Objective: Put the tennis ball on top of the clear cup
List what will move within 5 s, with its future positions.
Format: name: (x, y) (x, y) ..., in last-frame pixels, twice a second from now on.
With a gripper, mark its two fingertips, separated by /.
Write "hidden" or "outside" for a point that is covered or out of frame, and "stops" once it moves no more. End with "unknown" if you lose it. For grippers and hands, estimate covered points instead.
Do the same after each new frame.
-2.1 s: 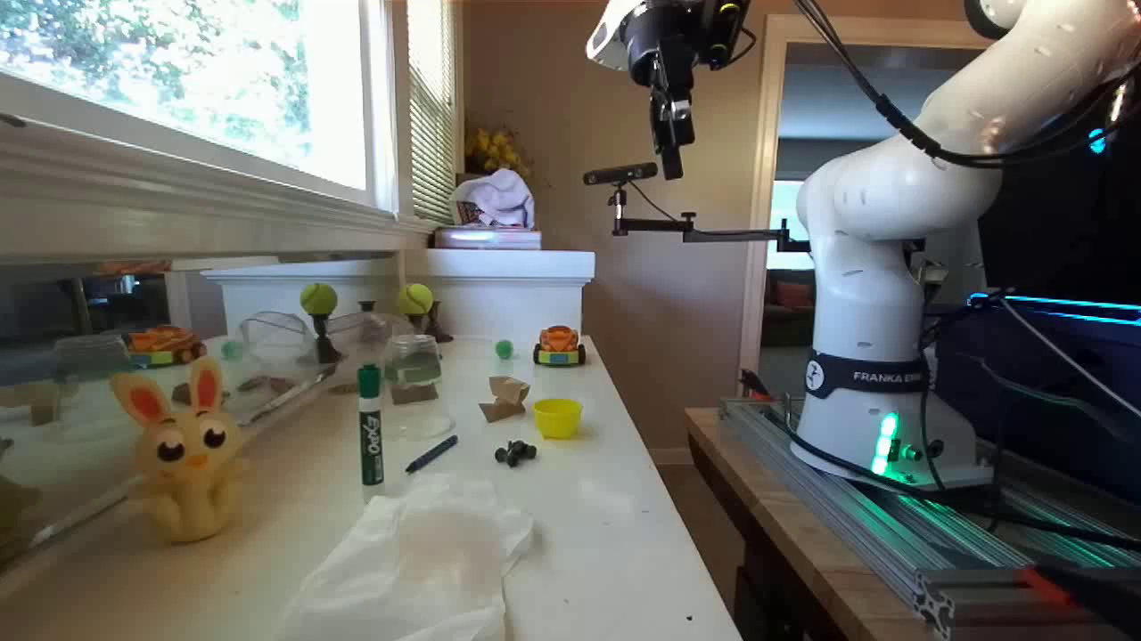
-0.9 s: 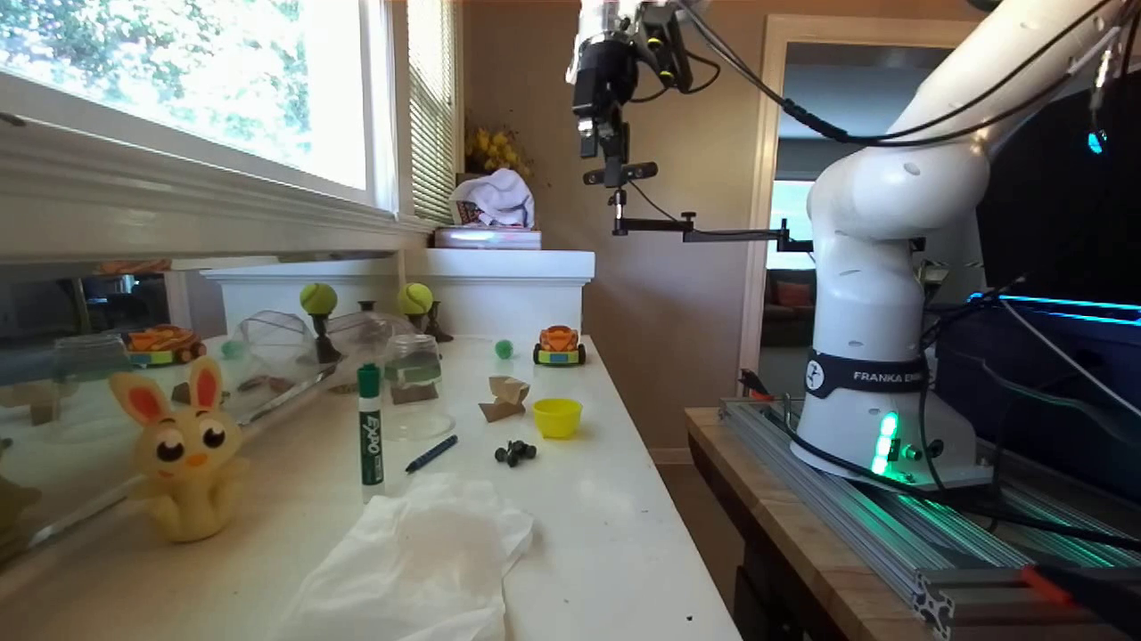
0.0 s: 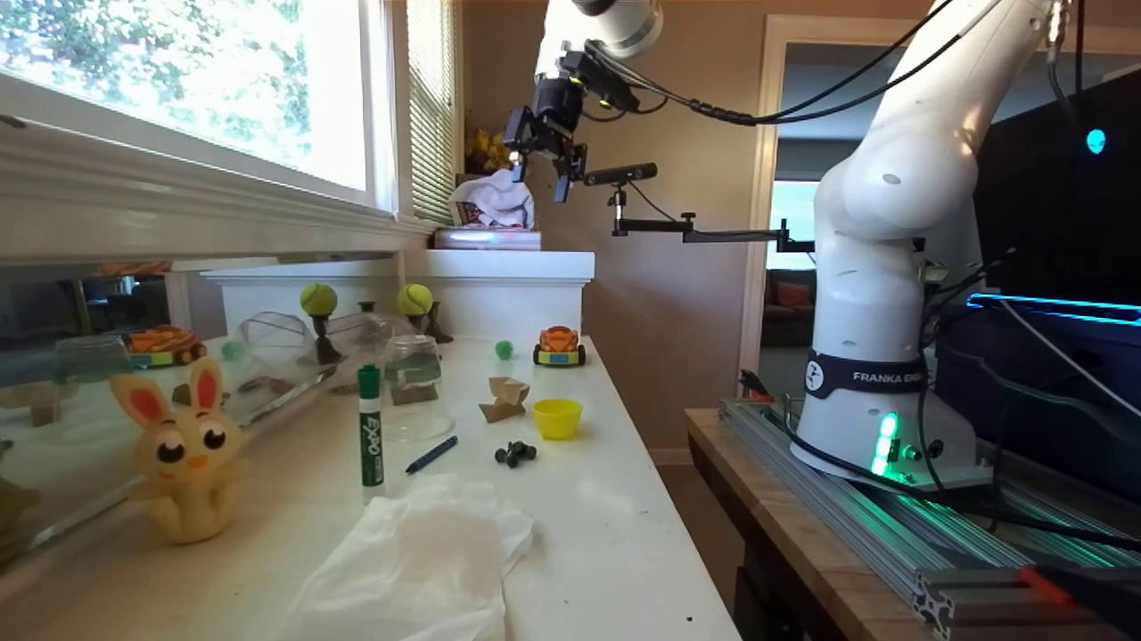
gripper: (560, 202)/(521, 184) (533, 227)/(492, 213) (497, 248)/(454, 232) (491, 255)/(449, 242) (482, 275)/(446, 267) (464, 288)/(432, 281) (457, 295)/(428, 290) (445, 296)/(415, 291) (440, 305)/(409, 300) stops

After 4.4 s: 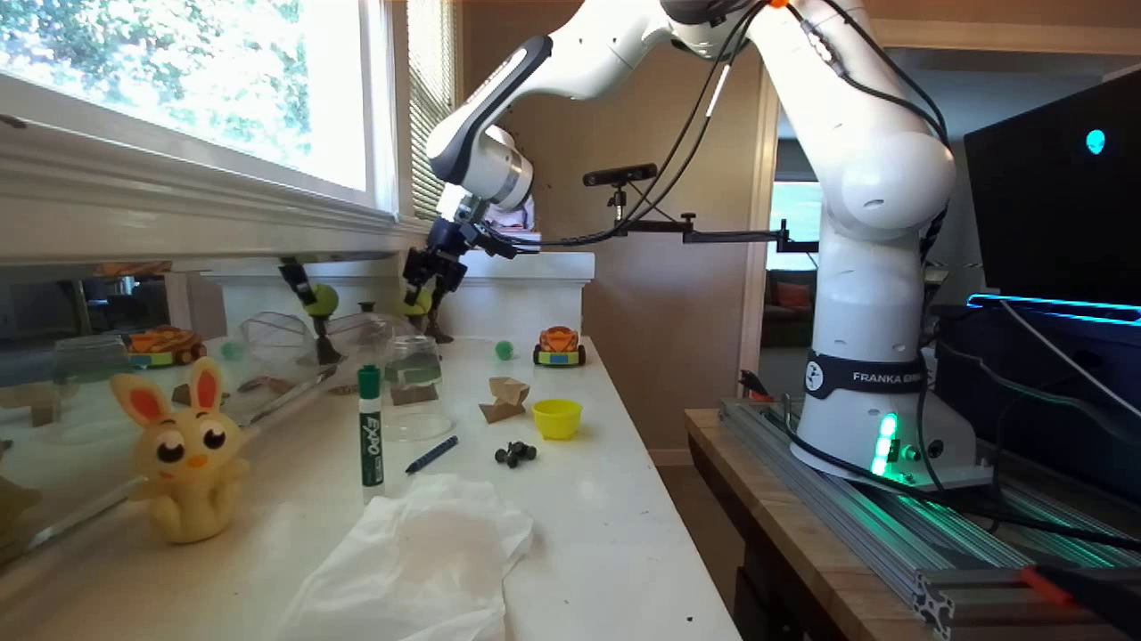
yellow-green tennis ball: (417, 301) (417, 297) (416, 293) (422, 285) (442, 269) (451, 260) (447, 260) (442, 267) (435, 279) (429, 290) (423, 298)
gripper: (433, 308)/(412, 305) (432, 308)/(411, 304) (430, 306)/(410, 302) (429, 289)/(409, 285) (458, 274)/(441, 269) (481, 263)/(468, 255) (469, 266)/(460, 257) (463, 274)/(458, 263) (454, 287)/(454, 276) (446, 300)/(448, 289) (443, 309)/(446, 298)

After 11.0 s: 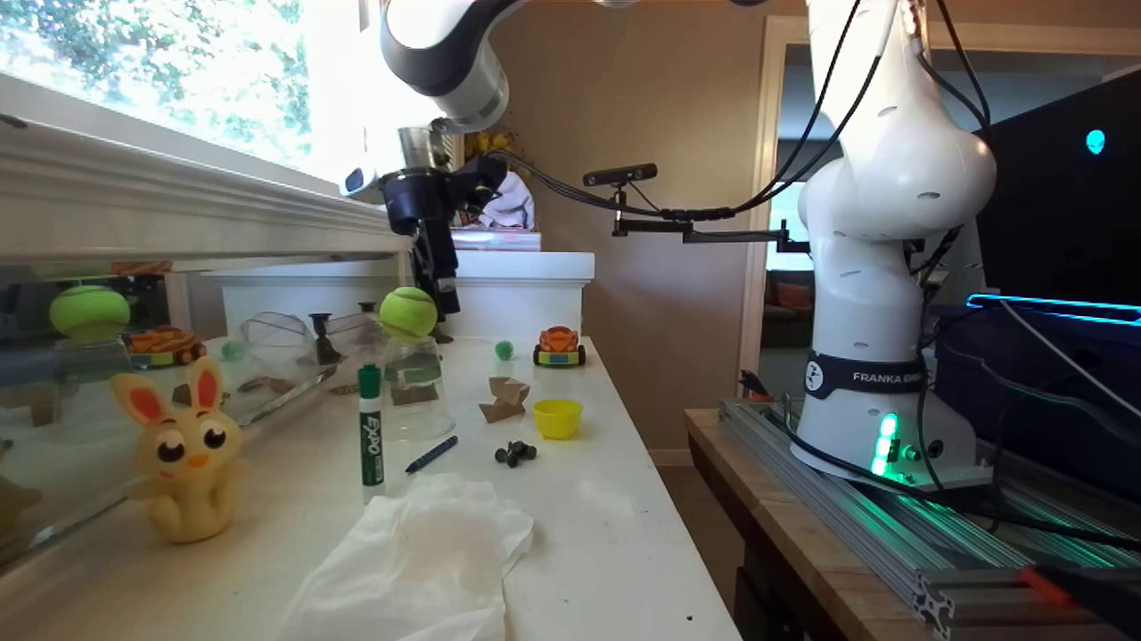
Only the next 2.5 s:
gripper: (440, 322)/(451, 315) (443, 305)/(457, 300) (485, 207)/(496, 191) (520, 167)/(519, 144) (531, 167)/(531, 145) (528, 170)/(532, 150)

